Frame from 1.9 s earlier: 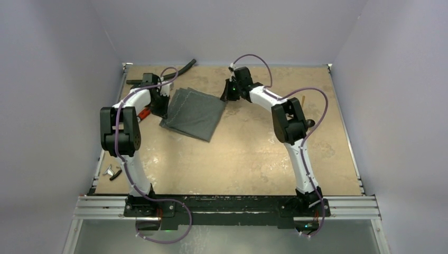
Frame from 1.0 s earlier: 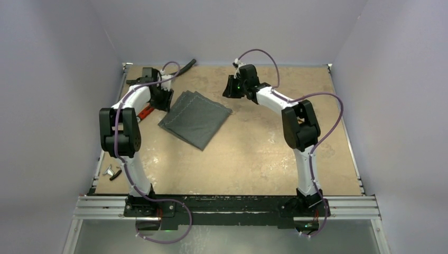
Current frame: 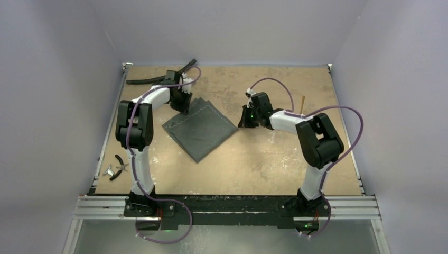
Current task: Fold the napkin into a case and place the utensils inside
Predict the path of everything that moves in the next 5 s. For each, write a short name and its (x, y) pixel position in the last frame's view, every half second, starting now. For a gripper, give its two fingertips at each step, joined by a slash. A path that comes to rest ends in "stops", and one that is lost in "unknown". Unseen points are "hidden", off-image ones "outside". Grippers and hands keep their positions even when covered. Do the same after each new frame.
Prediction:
dark gray cloth napkin: (200, 129) (210, 142) stops
robot's left gripper: (185, 113)/(188, 114) (192, 122)/(197, 125) (192, 113)/(197, 115) (197, 112)/(202, 113) (198, 112)/(203, 113) (198, 112)/(203, 113) (197, 112)/(202, 114) (190, 114)/(195, 116) (188, 113)/(193, 115) (187, 117)/(192, 118) (186, 116)/(192, 118)
robot's right gripper: (239, 125)/(239, 125) (226, 107)/(234, 106) (217, 114)/(222, 113) (217, 114)/(218, 114) (217, 110)/(217, 110) (208, 112)/(208, 112) (208, 120)/(208, 120) (210, 136)/(210, 136) (208, 155)/(208, 155) (206, 160)/(206, 160) (204, 171)/(209, 162)

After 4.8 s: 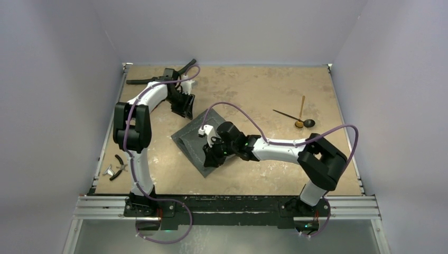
robot's left gripper: (187, 117)/(192, 118) (185, 112)/(190, 114) (189, 131)/(191, 133) (181, 135)/(183, 137) (178, 134)/(180, 137) (174, 134)/(176, 137) (173, 137)/(175, 140) (173, 137)/(175, 140) (175, 142)/(178, 145) (173, 113)/(183, 126) (185, 129)/(184, 149)
robot's right gripper: (204, 165)/(206, 162) (210, 160)/(216, 153) (235, 147)/(235, 147) (238, 147)/(238, 147) (231, 139)/(231, 139) (229, 141)/(229, 141) (229, 141)/(230, 141) (234, 142)/(234, 142) (237, 126)/(237, 126) (227, 115)/(231, 114) (231, 121)/(248, 113)

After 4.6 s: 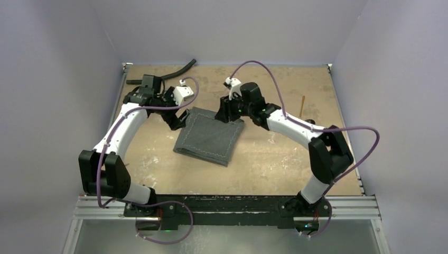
dark gray cloth napkin: (209, 136) (209, 136) (209, 136) (209, 136) (209, 135) (207, 136) (207, 136) (208, 132) (208, 137) (205, 151) (204, 161)
robot's left gripper: (176, 110)/(186, 125) (187, 132)/(183, 152) (183, 143)/(176, 158) (181, 146)/(178, 153) (179, 149)/(179, 150) (175, 149)/(175, 150) (175, 149)/(174, 150) (174, 148)/(174, 149) (176, 132)/(176, 133) (169, 146)/(169, 147) (171, 142)/(171, 143)
robot's right gripper: (217, 115)/(224, 112) (231, 117)/(248, 109) (231, 127)/(246, 115) (221, 150)/(231, 134) (213, 166)/(221, 149) (214, 168)/(219, 149) (214, 164)/(217, 152) (216, 158)/(216, 158) (216, 147)/(216, 147) (218, 165)/(218, 165) (218, 169)/(218, 169)

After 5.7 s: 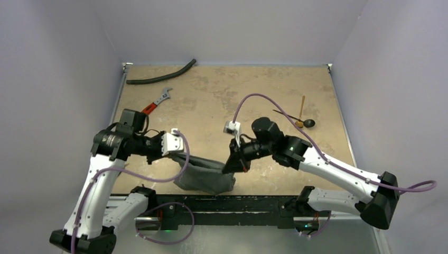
dark gray cloth napkin: (204, 175) (202, 148) (203, 139) (203, 139) (203, 139) (203, 139) (204, 138) stops
robot's left gripper: (173, 154)/(173, 155) (189, 118)/(189, 119) (189, 98)/(200, 104) (188, 108)/(195, 113) (188, 111)/(194, 116) (194, 114)/(194, 115) (196, 112)/(197, 113) (197, 111)/(197, 111) (198, 110)/(198, 110) (204, 103)/(204, 104) (200, 107)/(205, 109)
robot's right gripper: (223, 169)/(223, 169) (227, 134)/(227, 134) (232, 118)/(241, 115) (226, 125)/(234, 123) (231, 128)/(234, 127) (235, 126)/(238, 125) (216, 107)/(218, 107) (205, 110)/(205, 110) (206, 111)/(206, 111) (206, 112)/(206, 112) (212, 101)/(216, 102)

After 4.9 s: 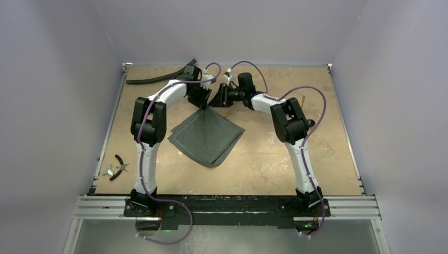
robot's left gripper: (201, 106)/(205, 109) (197, 100)/(211, 106) (194, 97)/(209, 105) (204, 111)/(217, 119) (203, 106)/(213, 117) (214, 148)/(215, 166) (214, 155)/(214, 170) (217, 154)/(216, 157) (226, 158)/(215, 175) (222, 133)/(219, 153) (209, 112)/(214, 128)
robot's right gripper: (209, 104)/(213, 105) (234, 109)/(235, 109) (231, 129)/(232, 129) (235, 135)/(236, 135) (235, 121)/(237, 121) (234, 126)/(234, 126) (233, 127)/(234, 127) (233, 127)/(233, 127) (233, 127)/(233, 127) (235, 123)/(235, 123) (234, 137)/(234, 137)

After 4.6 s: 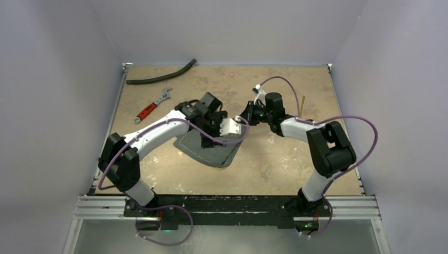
dark gray cloth napkin: (210, 137) (210, 137) (211, 135) (216, 133) stops
robot's left gripper: (215, 127)/(215, 147) (212, 110)/(217, 125) (207, 97)/(214, 112) (201, 97)/(211, 109) (189, 93)/(203, 104) (207, 104)/(218, 118) (201, 109)/(212, 122) (192, 79)/(205, 94) (185, 107)/(192, 126) (192, 136)/(188, 156) (197, 139)/(193, 156)
robot's right gripper: (235, 120)/(235, 120) (234, 140)/(234, 140) (240, 127)/(240, 127) (237, 113)/(237, 113) (242, 107)/(242, 107) (236, 149)/(236, 149) (237, 147)/(237, 147) (232, 109)/(246, 97) (246, 131)/(251, 113) (247, 156)/(247, 139) (242, 152)/(242, 141)

